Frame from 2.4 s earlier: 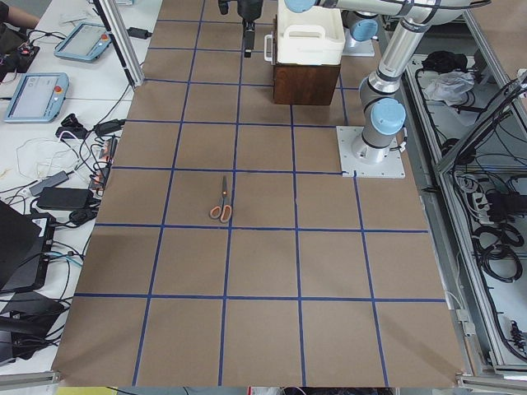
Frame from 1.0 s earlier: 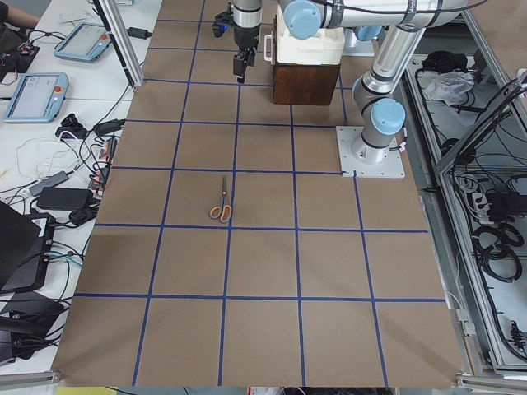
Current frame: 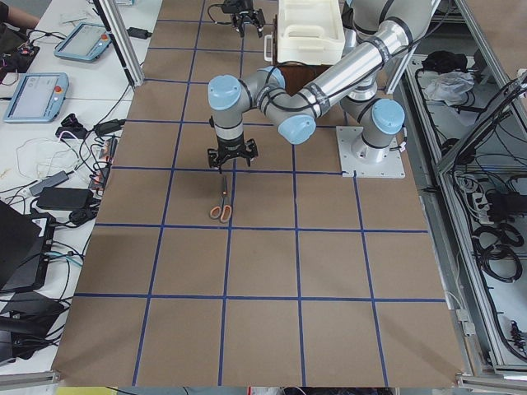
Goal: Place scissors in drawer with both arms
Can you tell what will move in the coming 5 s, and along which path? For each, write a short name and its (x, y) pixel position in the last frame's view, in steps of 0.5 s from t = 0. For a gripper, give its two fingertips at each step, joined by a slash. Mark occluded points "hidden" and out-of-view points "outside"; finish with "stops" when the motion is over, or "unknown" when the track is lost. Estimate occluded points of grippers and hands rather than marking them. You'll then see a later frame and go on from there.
orange-handled scissors: (222, 203) (222, 203) (222, 203) (222, 203) (222, 203) (222, 203) (223, 204) (223, 205) (222, 205) (220, 200) (220, 185)
wooden drawer with white handle: (291, 53) (291, 53) (291, 53) (291, 53) (291, 53) (291, 53) (291, 53) (291, 53) (284, 53) (276, 53) (271, 53)
left gripper: (221, 173)/(249, 165) (217, 182)/(244, 178) (214, 191)/(238, 191) (211, 199)/(233, 203) (213, 202)/(234, 204) (216, 204)/(235, 204) (218, 205)/(231, 205) (221, 205)/(227, 205) (220, 204)/(225, 204) (219, 199)/(224, 199) (218, 183)/(223, 183)
right gripper: (242, 37)/(260, 37) (244, 42)/(262, 39) (245, 46)/(264, 41) (247, 51)/(267, 43) (248, 51)/(267, 44) (248, 52)/(267, 45) (250, 54)/(268, 47) (251, 56)/(270, 48) (240, 54)/(261, 50) (229, 52)/(251, 51) (222, 49)/(244, 49)

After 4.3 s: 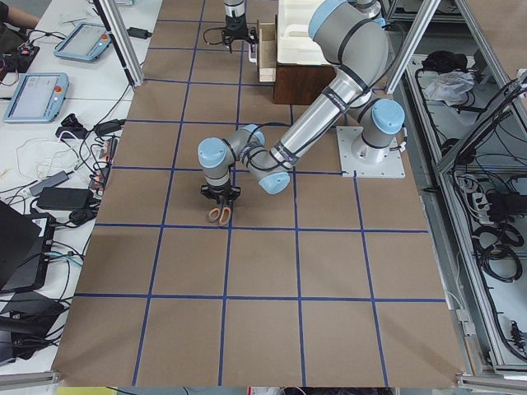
orange-handled scissors: (221, 206) (220, 191) (219, 174) (226, 141) (244, 96) (255, 71) (255, 68) stops
wooden drawer with white handle: (278, 53) (272, 53) (268, 53) (266, 53) (266, 53) (266, 53) (266, 53) (262, 54) (257, 54) (255, 55) (252, 55)
left gripper: (219, 204)/(224, 204) (218, 189)/(223, 189) (218, 173)/(223, 173) (224, 139)/(229, 139) (241, 94)/(246, 94) (252, 69)/(257, 68) (253, 66)/(258, 65) stops
right gripper: (231, 53)/(253, 52) (225, 50)/(246, 50) (218, 48)/(240, 48) (216, 46)/(239, 46) (218, 46)/(240, 46) (220, 49)/(242, 47) (221, 52)/(243, 50) (216, 51)/(237, 48) (210, 46)/(231, 45) (204, 32)/(226, 33) (199, 17)/(220, 21)

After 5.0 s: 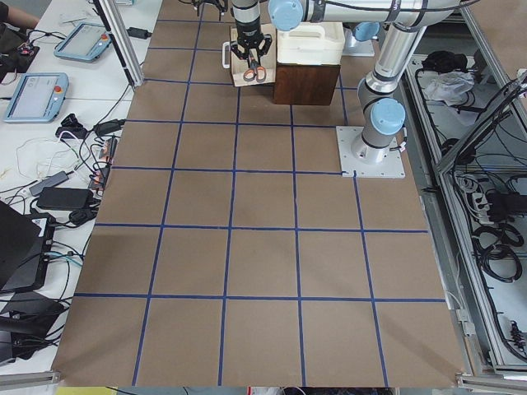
orange-handled scissors: (254, 65) (247, 57) (245, 51) (250, 52) (255, 53) (256, 56) (256, 59) stops
left gripper: (251, 63)/(256, 63) (245, 55)/(250, 55) (242, 50)/(247, 50) (247, 50)/(252, 50) (253, 52)/(258, 52) (249, 49)/(259, 48) (242, 43)/(259, 42) (236, 37)/(259, 36) (241, 40)/(259, 32) (246, 42)/(259, 28) (248, 50)/(256, 36)

